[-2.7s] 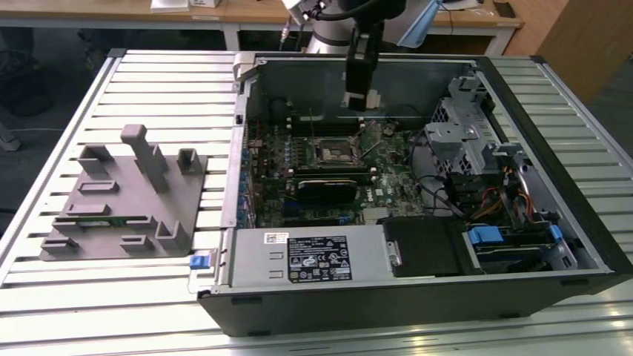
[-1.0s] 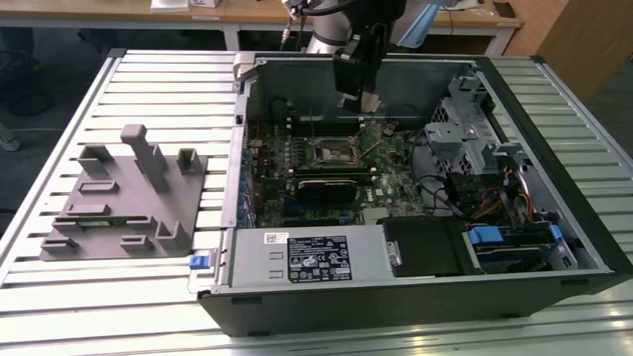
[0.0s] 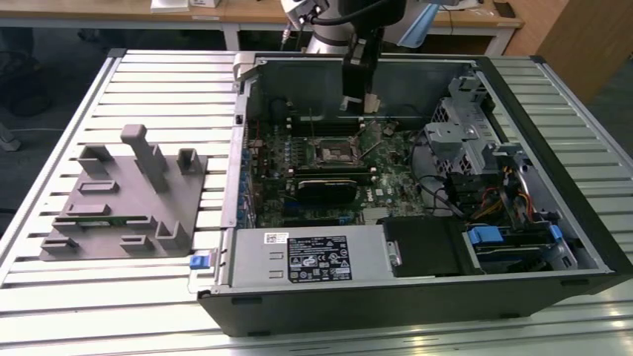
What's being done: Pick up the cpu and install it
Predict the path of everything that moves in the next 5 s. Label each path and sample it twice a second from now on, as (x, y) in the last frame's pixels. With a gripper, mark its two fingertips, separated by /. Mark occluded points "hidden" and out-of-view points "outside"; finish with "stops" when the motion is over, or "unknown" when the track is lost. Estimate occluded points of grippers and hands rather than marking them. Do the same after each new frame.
silver CPU chip: (360, 103) (361, 104) (361, 105) (361, 106) (360, 107) (360, 108) (360, 110) (360, 111) (359, 112) stops
gripper: (354, 123)/(361, 104) (355, 124)/(359, 105) (356, 126)/(358, 105) (357, 126)/(357, 106) (358, 127)/(356, 107) (358, 128)/(356, 108) (357, 130)/(356, 109) (357, 131)/(355, 111) stops

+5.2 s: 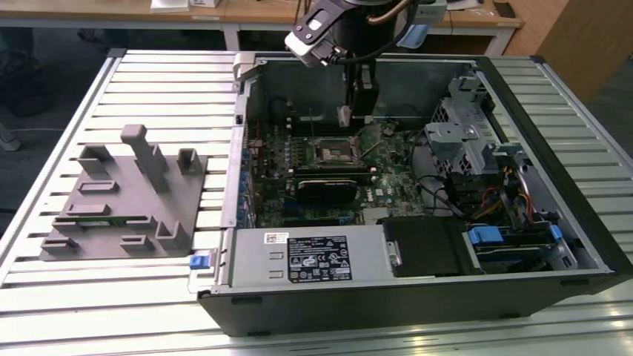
silver CPU chip: (356, 116) (354, 117) (353, 119) (352, 121) (352, 122) (351, 124) (350, 126) (349, 127) (348, 130) stops
gripper: (354, 135)/(351, 115) (353, 137)/(349, 117) (352, 138)/(348, 118) (352, 139)/(348, 119) (351, 141)/(347, 121) (351, 143)/(346, 124) (350, 144)/(346, 125) (349, 145)/(344, 127) (347, 146)/(344, 128) stops

